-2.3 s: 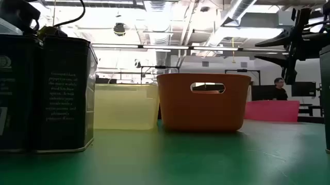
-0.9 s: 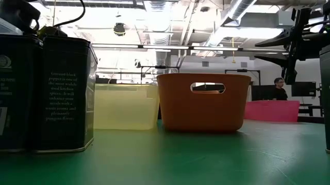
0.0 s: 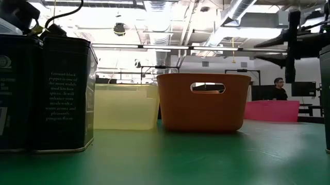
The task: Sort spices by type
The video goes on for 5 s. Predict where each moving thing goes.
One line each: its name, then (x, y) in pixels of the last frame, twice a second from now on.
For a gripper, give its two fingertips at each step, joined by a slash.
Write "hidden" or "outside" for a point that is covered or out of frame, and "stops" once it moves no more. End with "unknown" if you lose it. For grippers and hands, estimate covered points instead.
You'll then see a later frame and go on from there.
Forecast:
robot's left gripper: (92, 77)/(93, 75) (94, 67)/(97, 59) (95, 38)/(97, 29) (91, 32)/(96, 20) (91, 59)/(100, 51) (101, 62)/(109, 56) (95, 50)/(104, 43) (90, 52)/(99, 45) stops
robot's right gripper: (254, 45)/(255, 55) (255, 19)/(253, 30) (225, 16)/(227, 23) (197, 26)/(202, 34) (184, 42)/(190, 49) (182, 51)/(189, 56) (175, 75)/(181, 76) (174, 80)/(182, 81) (173, 91)/(184, 93) (175, 98)/(183, 99) (173, 93)/(180, 94)

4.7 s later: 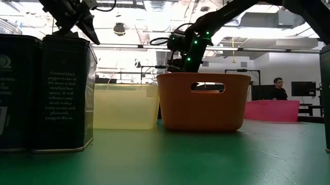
glass spice jar with white lid: hidden hidden hidden hidden (130, 78) (133, 93) stops
robot's left gripper: (90, 52)/(99, 45) (90, 52)/(99, 45) (89, 53)/(98, 46) (87, 54)/(96, 47) (87, 54)/(95, 48) (87, 54)/(96, 48) (87, 52)/(96, 45) (91, 39)/(93, 28) (93, 33)/(93, 21) (93, 35)/(94, 24) (93, 36)/(95, 25)
robot's right gripper: (175, 97)/(182, 98) (167, 77)/(173, 79) (141, 28)/(139, 38) (127, 39)/(129, 50) (128, 61)/(130, 70) (127, 48)/(130, 63) (200, 1)/(187, 31) outside/(302, 23) outside outside outside

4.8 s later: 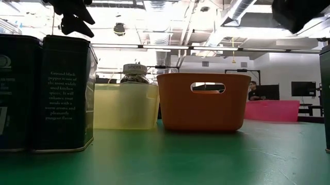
glass spice jar with white lid: hidden hidden (300, 46) (212, 42) (167, 52) (157, 63) (153, 75) (150, 84) (150, 85) (149, 88) (144, 98)
robot's left gripper: (93, 36)/(95, 25) (94, 37)/(96, 27) (93, 36)/(96, 25) (93, 41)/(101, 33) (85, 35)/(94, 26) (80, 30)/(86, 20) stops
robot's right gripper: outside outside (297, 38)/(302, 42) (202, 41)/(203, 49) (164, 52)/(163, 57) (128, 54)/(132, 62) (142, 73)/(144, 79) (156, 80)/(155, 86) (147, 79)/(146, 84) (157, 80)/(155, 86) (151, 79)/(150, 85)

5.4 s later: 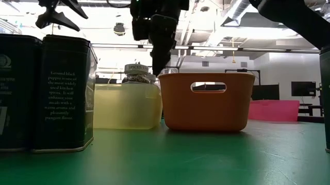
red spice tin: hidden hidden hidden hidden hidden hidden hidden hidden hidden (184, 49) (181, 28)
robot's left gripper: (82, 32)/(89, 22) (85, 36)/(93, 27) (83, 34)/(90, 25) (83, 34)/(90, 24) (83, 33)/(90, 24) (83, 33)/(90, 23) (83, 33)/(90, 23) (84, 33)/(90, 23) (85, 33)/(91, 24) (84, 36)/(91, 28) (95, 27)/(101, 15)
robot's right gripper: (155, 66)/(156, 73) (178, 71)/(184, 76) (181, 84)/(193, 87) (179, 85)/(193, 86) (191, 86)/(206, 89) (186, 88)/(203, 93) (182, 98)/(199, 101) (183, 107)/(195, 108) (184, 90)/(191, 92) (182, 42)/(184, 50) (173, 14)/(178, 29)

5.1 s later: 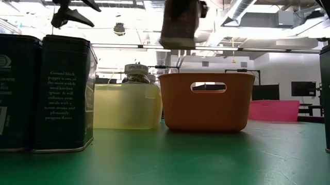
red spice tin: (180, 24) (202, 39) (216, 49) (233, 60) (255, 70) (255, 77) (262, 87) (262, 92) (260, 95) (259, 99) (259, 105)
robot's left gripper: (95, 24)/(100, 12) (94, 14)/outside (96, 18)/(100, 4) (92, 25)/(98, 14) stops
robot's right gripper: (179, 22)/(186, 34) (199, 38)/(208, 43) (210, 52)/(219, 53) (229, 64)/(237, 64) (253, 73)/(254, 73) (253, 80)/(256, 80) (257, 91)/(266, 91) (253, 92)/(264, 92) (251, 99)/(262, 98) stops

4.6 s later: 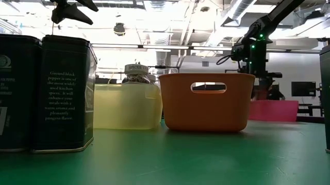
red spice tin: (259, 100) (259, 106) (257, 108) stops
robot's left gripper: (94, 23)/(99, 12) (94, 23)/(99, 12) (94, 23)/(98, 12) (93, 24)/(98, 12) (93, 57)/(102, 52) (93, 73)/(107, 70) (92, 86)/(110, 82) (101, 96)/(119, 92) (93, 78)/(110, 74) (76, 82)/(97, 78) (77, 94)/(100, 89)
robot's right gripper: (249, 99)/(262, 98) (250, 99)/(262, 99) (248, 96)/(264, 96) (218, 73)/(231, 75) (189, 38)/(204, 45) (181, 15)/(198, 28) (179, 11)/(195, 25) (170, 4)/(181, 18) (171, 5)/(181, 19) (169, 4)/(180, 18) outside/(178, 13)

